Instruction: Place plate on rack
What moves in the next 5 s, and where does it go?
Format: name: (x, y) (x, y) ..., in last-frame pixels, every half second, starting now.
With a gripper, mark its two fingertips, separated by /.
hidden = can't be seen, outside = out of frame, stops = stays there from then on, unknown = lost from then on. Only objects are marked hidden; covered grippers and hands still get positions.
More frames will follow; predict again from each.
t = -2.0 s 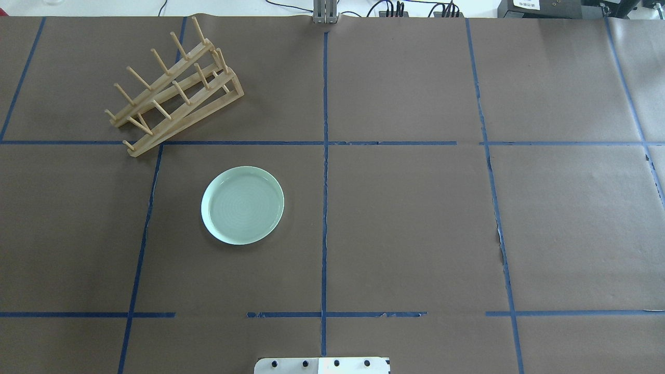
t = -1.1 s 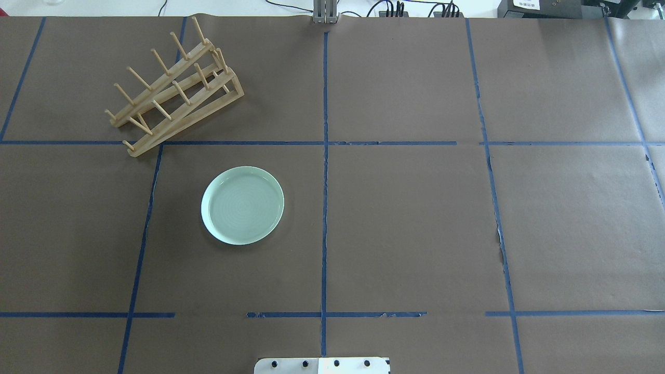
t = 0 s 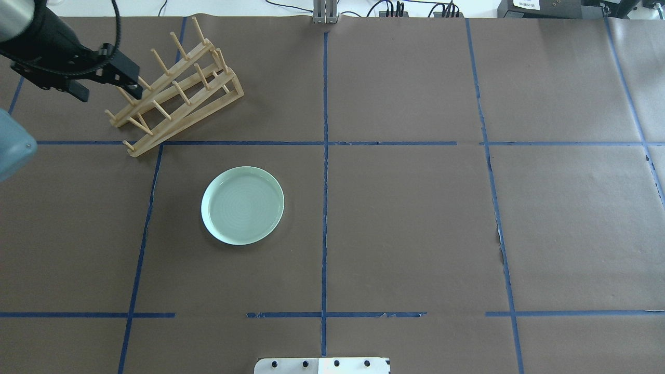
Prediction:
pale green plate: (243, 206) (243, 206) (243, 206) (243, 206) (243, 206) (243, 206) (243, 206) (242, 208) (230, 201) (188, 117) (152, 53)
robot's left gripper: (88, 96)/(138, 95) (185, 135)/(232, 131) (239, 179)/(281, 175) (257, 195)/(294, 192) (264, 202)/(294, 200) (267, 205)/(292, 203) (272, 206)/(288, 205) (280, 205)/(282, 205) (267, 179)/(268, 179) (219, 81)/(221, 81) (173, 4)/(174, 3)

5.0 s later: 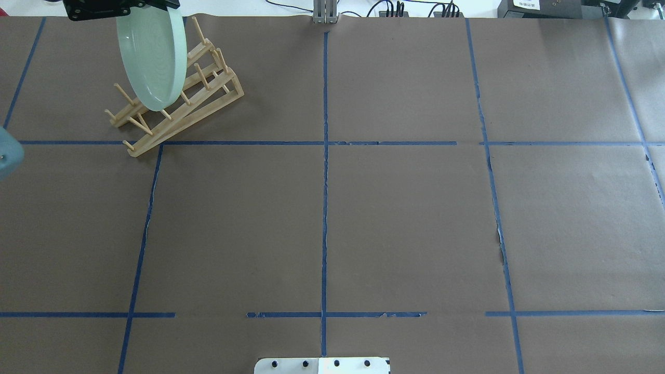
pale green plate: (152, 53) (161, 40) (170, 26) (179, 13) (184, 5) (184, 10) (187, 20) (192, 31) (194, 39) stops
robot's left gripper: (173, 5)/(175, 4) outside outside outside outside outside outside outside (187, 10)/(188, 9) (186, 17)/(187, 13) (181, 29)/(188, 9)

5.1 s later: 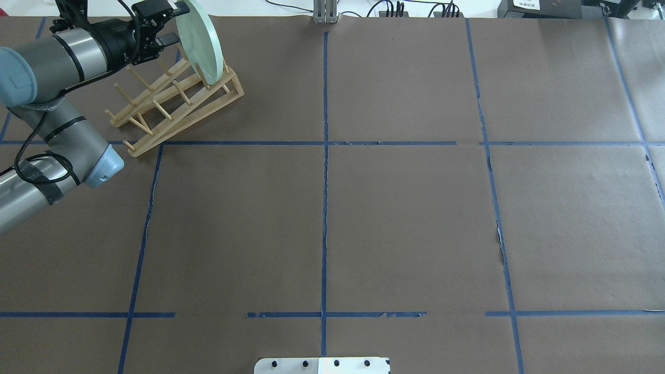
robot's left gripper: (178, 32)/(187, 9) (158, 33)/(174, 13) (102, 41)/(129, 33) (29, 46)/(70, 52) outside/(3, 85) outside outside outside stops

